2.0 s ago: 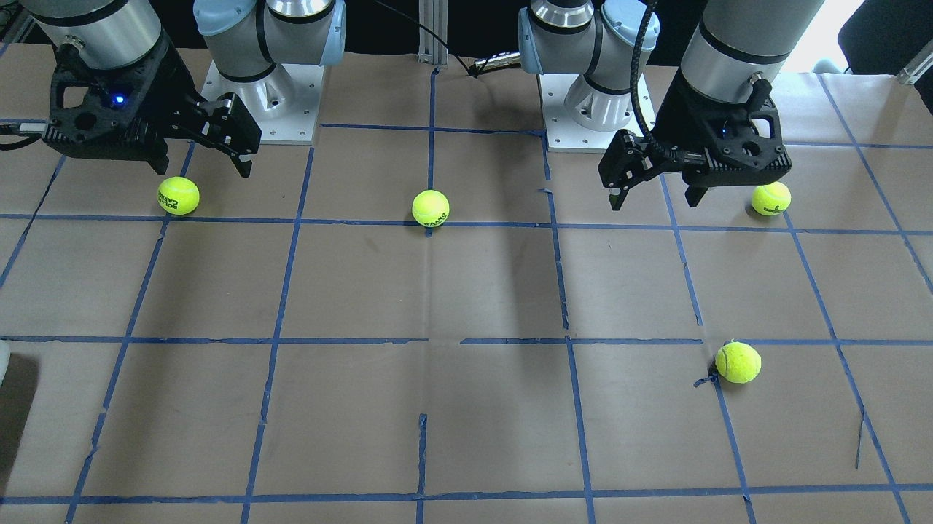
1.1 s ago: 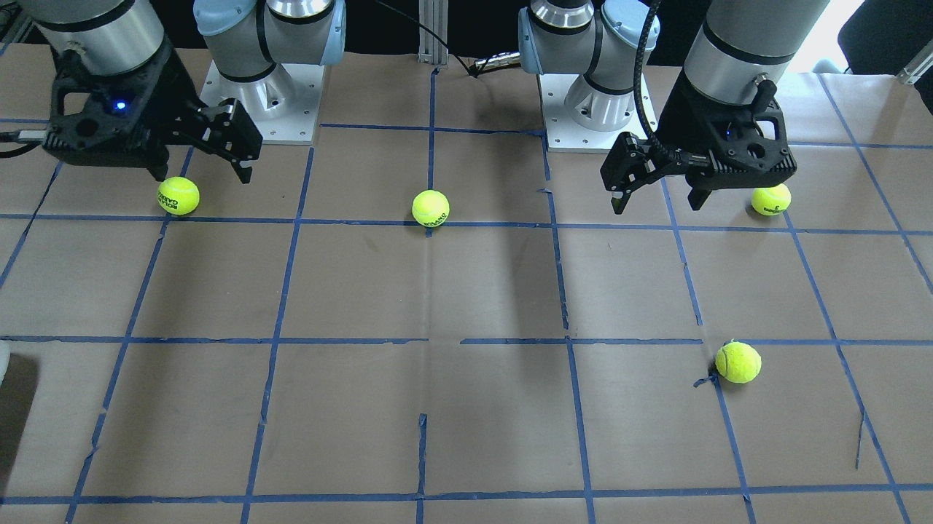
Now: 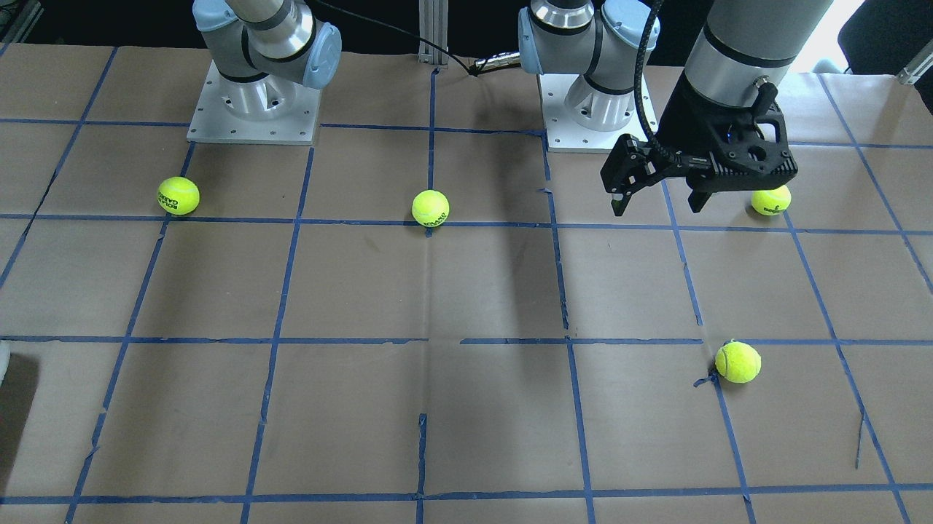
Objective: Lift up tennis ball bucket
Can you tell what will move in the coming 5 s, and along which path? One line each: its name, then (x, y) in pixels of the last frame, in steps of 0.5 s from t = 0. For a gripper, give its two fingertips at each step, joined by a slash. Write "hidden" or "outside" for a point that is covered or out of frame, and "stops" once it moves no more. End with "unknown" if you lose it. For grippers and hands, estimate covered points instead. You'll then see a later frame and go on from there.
white tennis ball can: (1, 364) (1, 364) (1, 364) (1, 364) (1, 364) (10, 367) (48, 379) (86, 392) (264, 389) (341, 364) (418, 339)
robot's right gripper: outside outside outside outside outside outside outside (93, 454)/(31, 485) (317, 398)/(287, 442) (454, 341)/(451, 383) (482, 315)/(485, 355)

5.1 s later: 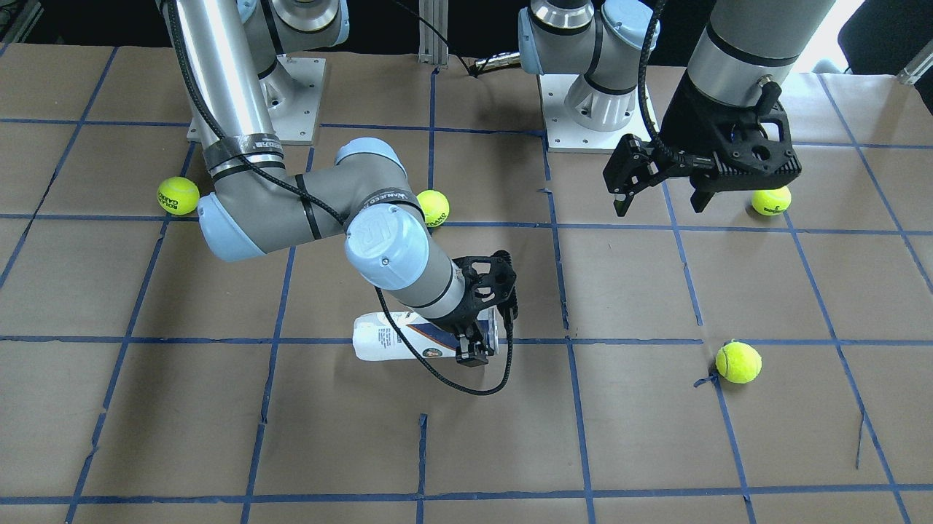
white tennis ball can: (426, 336) (437, 332) (445, 329) (445, 329) (445, 329) (445, 329) (441, 330) (437, 330) (424, 331) (435, 342) (466, 361)
robot's left gripper: (692, 207)/(622, 211) (689, 206)/(619, 210) (689, 210)/(619, 214) (683, 207)/(614, 210) (622, 231)/(563, 227) (563, 292)/(515, 287) (525, 316)/(484, 309) (498, 315)/(464, 307) (483, 320)/(459, 317) (455, 316)/(454, 316) (477, 312)/(474, 312)
robot's right gripper: (485, 313)/(489, 352) (496, 297)/(502, 340) (442, 315)/(438, 371) (333, 294)/(303, 354) (274, 228)/(210, 271) (242, 199)/(163, 215) (217, 189)/(143, 185) (224, 192)/(149, 191) (228, 196)/(155, 199) stops

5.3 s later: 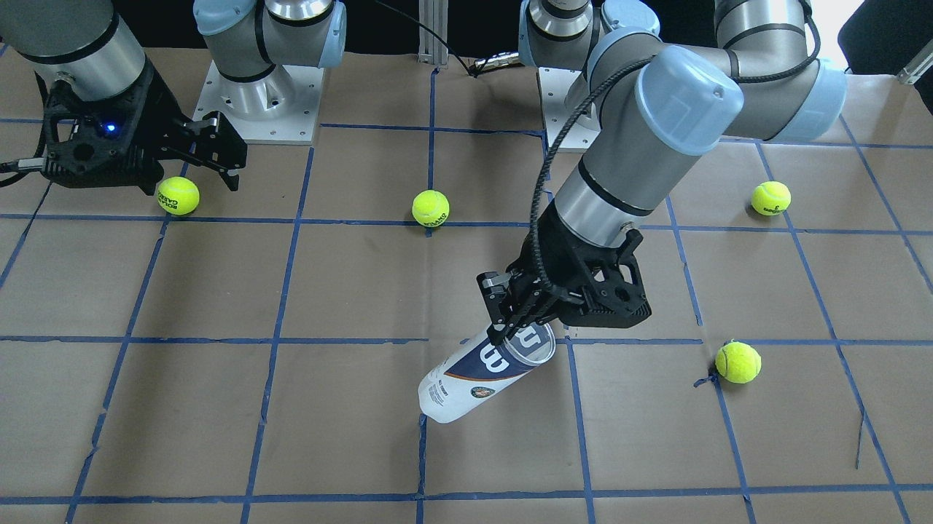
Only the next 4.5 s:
white tennis ball can: (487, 373) (496, 377) (504, 381) (509, 388) (509, 397) (512, 397) stops
robot's left gripper: (496, 338)/(493, 338) (484, 347)/(480, 346) (485, 359)/(482, 358) (489, 361)/(486, 360) (489, 377)/(485, 376) (499, 379)/(476, 373) (561, 319)/(506, 309) (629, 223)/(553, 215) (663, 187)/(593, 184) (665, 197)/(595, 195)

